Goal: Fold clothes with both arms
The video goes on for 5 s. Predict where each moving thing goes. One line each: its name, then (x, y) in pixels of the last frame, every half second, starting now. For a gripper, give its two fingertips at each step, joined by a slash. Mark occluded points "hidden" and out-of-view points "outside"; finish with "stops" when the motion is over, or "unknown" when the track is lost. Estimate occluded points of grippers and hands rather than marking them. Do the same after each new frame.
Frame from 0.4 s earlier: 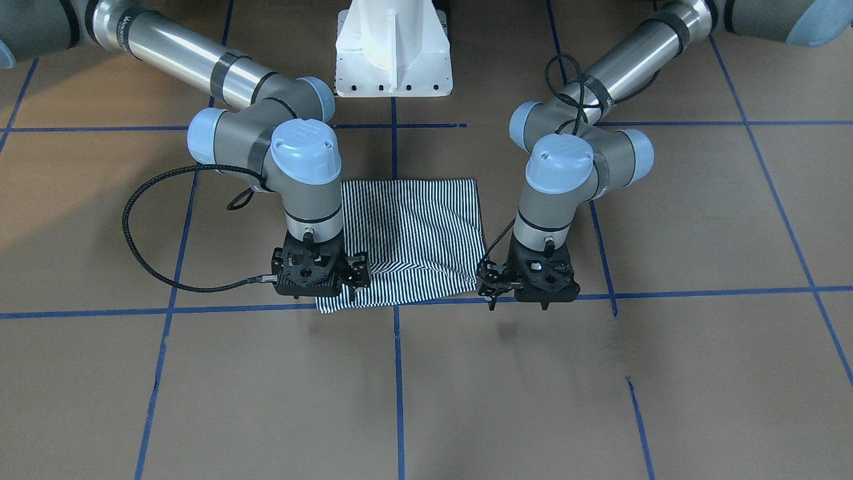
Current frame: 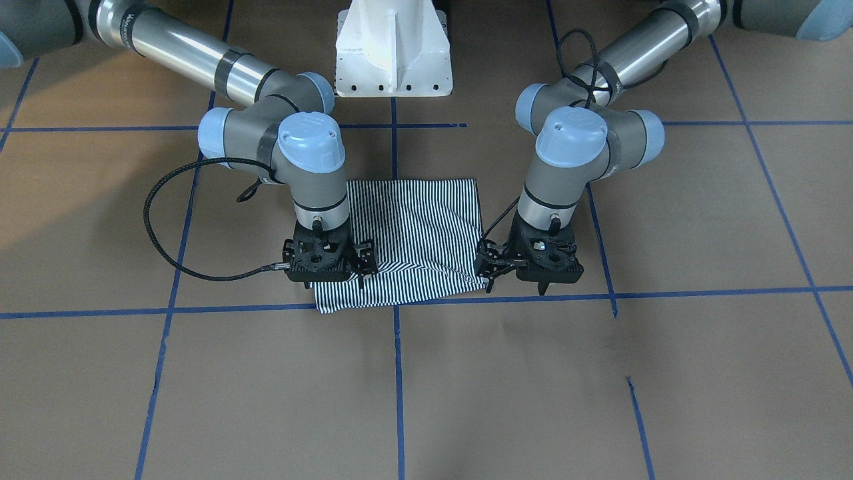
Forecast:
robot's left gripper: (538, 293)/(489, 291) (537, 292)/(488, 289) (535, 287)/(485, 283) (571, 239)/(519, 228) (691, 213)/(632, 201) (766, 207)/(708, 203) (850, 184)/(795, 184) outside/(852, 152) outside outside outside
robot's right gripper: (360, 287)/(311, 287) (347, 286)/(298, 286) (308, 305)/(255, 308) (159, 309)/(96, 321) outside outside outside outside outside outside outside

